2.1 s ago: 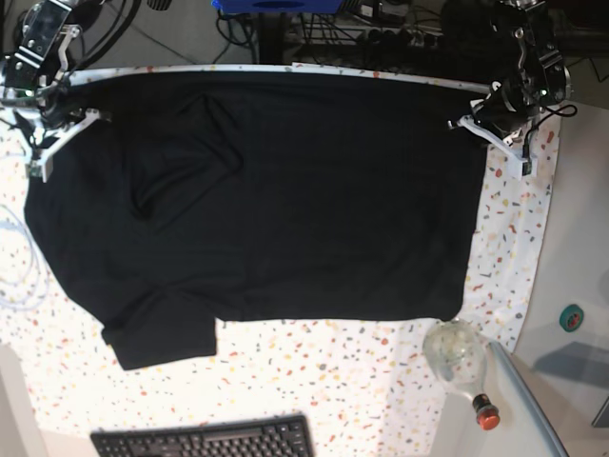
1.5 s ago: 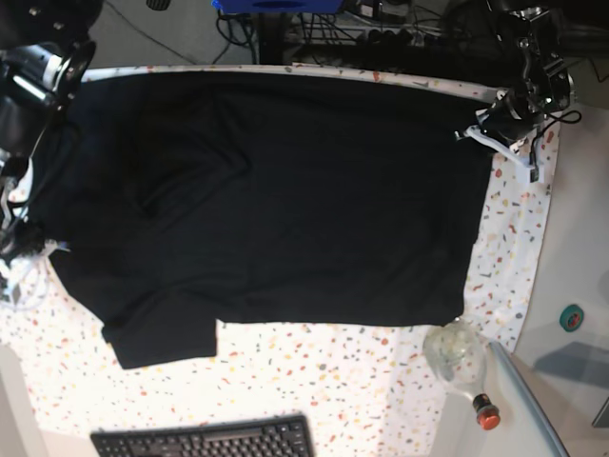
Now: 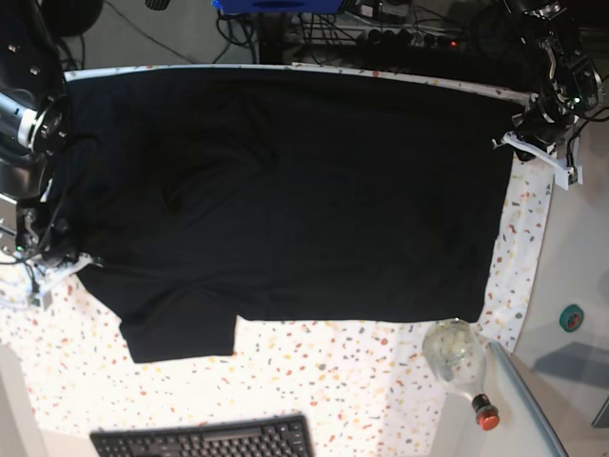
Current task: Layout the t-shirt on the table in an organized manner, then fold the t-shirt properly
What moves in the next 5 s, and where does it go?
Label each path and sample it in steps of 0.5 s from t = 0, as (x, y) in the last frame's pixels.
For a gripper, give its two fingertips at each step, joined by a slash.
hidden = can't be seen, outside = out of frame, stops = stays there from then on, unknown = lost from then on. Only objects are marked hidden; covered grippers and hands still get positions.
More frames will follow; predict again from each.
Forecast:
black t-shirt: (274, 202) (278, 198) (283, 194) (284, 193) (284, 193) (284, 193) (282, 194) (281, 193) (280, 193) (279, 190) (277, 187)
robot's left gripper: (520, 155)/(520, 155) (520, 157)/(520, 157) (529, 160)/(528, 160) (539, 157)/(539, 157) (559, 148)/(559, 148) (558, 149)/(557, 149) (530, 211)/(511, 219) (492, 261)/(454, 277) (488, 263)/(471, 271) (484, 252)/(483, 252) (483, 208)/(482, 208)
robot's right gripper: (74, 268)/(73, 267) (66, 265)/(65, 265) (77, 202)/(76, 201) (93, 270)/(65, 267) (121, 247)/(96, 244) (104, 254)/(104, 254) (85, 280)/(85, 280) (86, 274)/(85, 274) stops

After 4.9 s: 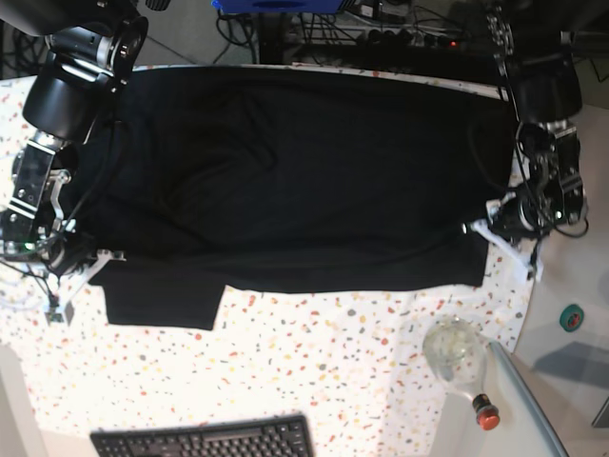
black t-shirt: (278, 189) (275, 184) (275, 184) (275, 184) (274, 183) (274, 183) (274, 183) (274, 184) (275, 189) (274, 197) (271, 201)
robot's left gripper: (485, 229)/(484, 229) (501, 202)/(473, 205) (532, 247)/(500, 257) (507, 258)/(476, 267) (503, 251)/(466, 263) (494, 255)/(457, 267) (484, 259)/(461, 265) (460, 268)/(459, 269) (469, 296)/(467, 297) (484, 312)/(483, 312) (480, 323)/(478, 323)
robot's right gripper: (85, 273)/(85, 273) (85, 273)/(85, 273) (85, 275)/(85, 275) (82, 275)/(82, 275) (81, 275)/(80, 275) (81, 275)/(80, 275) (81, 274)/(80, 274) (81, 275)/(80, 275) (80, 311)/(80, 311) (95, 325)/(95, 325) (89, 330)/(89, 330)

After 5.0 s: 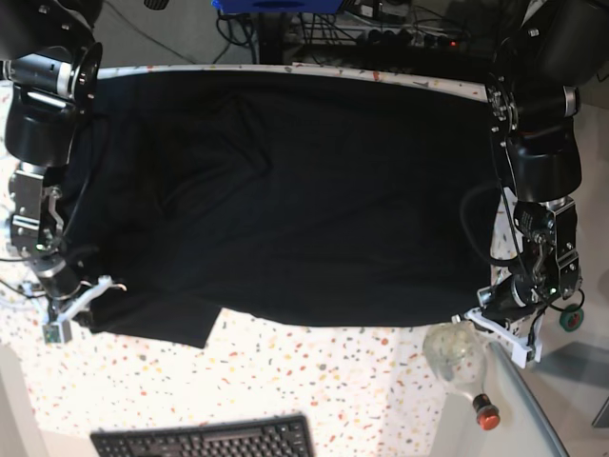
black t-shirt: (271, 201) (269, 201) (267, 199) (267, 197) (267, 195) (267, 188) (267, 181) (268, 168) (266, 163) (267, 158) (267, 155)
robot's left gripper: (480, 323)/(478, 323) (481, 309)/(479, 309) (477, 300)/(476, 300) (496, 303)/(495, 304) (491, 295)/(489, 296) (487, 285)/(486, 286) (486, 245)/(485, 245) (503, 216)/(502, 216) (509, 221)/(507, 221) (506, 218)/(505, 218) (502, 210)/(501, 210)
robot's right gripper: (89, 330)/(89, 330) (79, 306)/(79, 306) (78, 304)/(78, 304) (98, 310)/(98, 311) (97, 330)/(96, 330) (95, 315)/(95, 315) (91, 270)/(91, 270) (83, 245)/(82, 246) (67, 251)/(67, 251) (73, 199)/(73, 200) (73, 188)/(72, 188)

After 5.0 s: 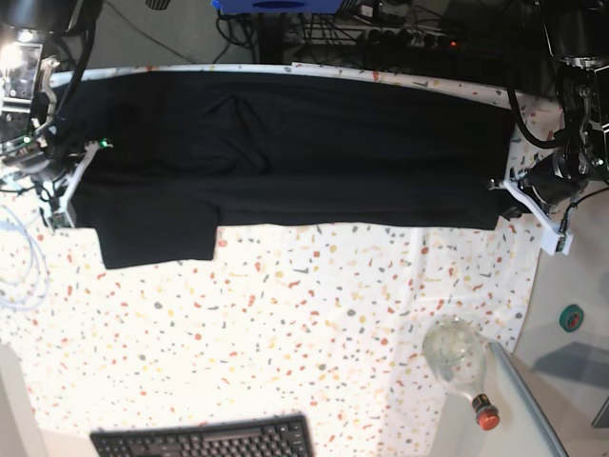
robot's left gripper: (502, 210)/(501, 210) (496, 204)/(495, 203) (497, 213)/(496, 213) (494, 209)/(493, 209) (495, 199)/(493, 198) (505, 188)/(485, 186) (494, 211)/(493, 211) (481, 162)/(481, 162) (492, 183)/(492, 183) (532, 181)/(532, 181) (545, 159)/(545, 160)
robot's right gripper: (73, 188)/(72, 188) (69, 178)/(69, 178) (63, 176)/(62, 176) (75, 162)/(74, 162) (74, 163)/(73, 163) (73, 158)/(50, 163) (46, 212)/(45, 212) (56, 197)/(56, 197) (44, 255)/(44, 255) (112, 260)/(76, 260) (107, 256)/(102, 256)

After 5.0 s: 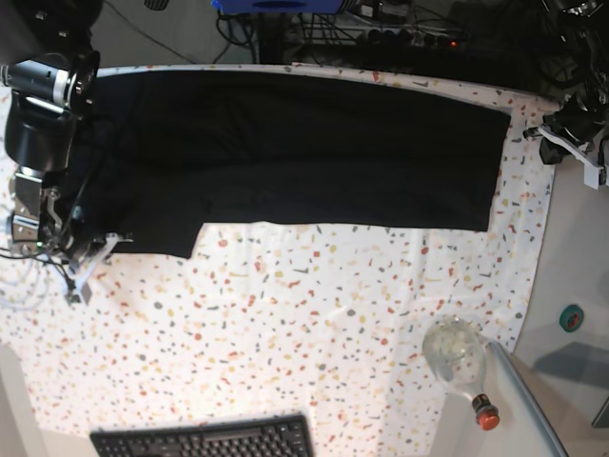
robot's right gripper: (107, 256)/(102, 256) (93, 253)/(91, 253) (112, 175)/(110, 176) (125, 130)/(123, 130) (124, 156)/(95, 164) (152, 167)/(151, 167) (167, 194)/(166, 194) (202, 198)/(201, 198) (172, 180)/(172, 180) (107, 122)/(106, 122) (125, 95)/(96, 103)

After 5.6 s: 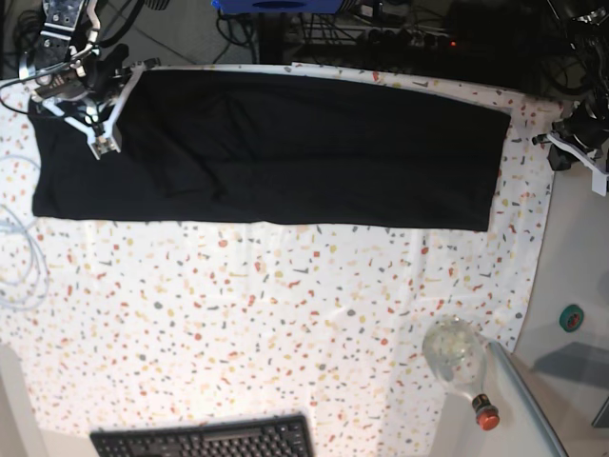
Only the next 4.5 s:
robot's right gripper: (120, 105)/(119, 106) (115, 128)/(114, 128) (103, 139)/(94, 141) (92, 158)/(71, 162) (129, 116)/(129, 116) (154, 169)/(154, 169) (167, 203)/(167, 203) (160, 208)/(160, 208) (126, 209)/(125, 209) (106, 169)/(106, 169)

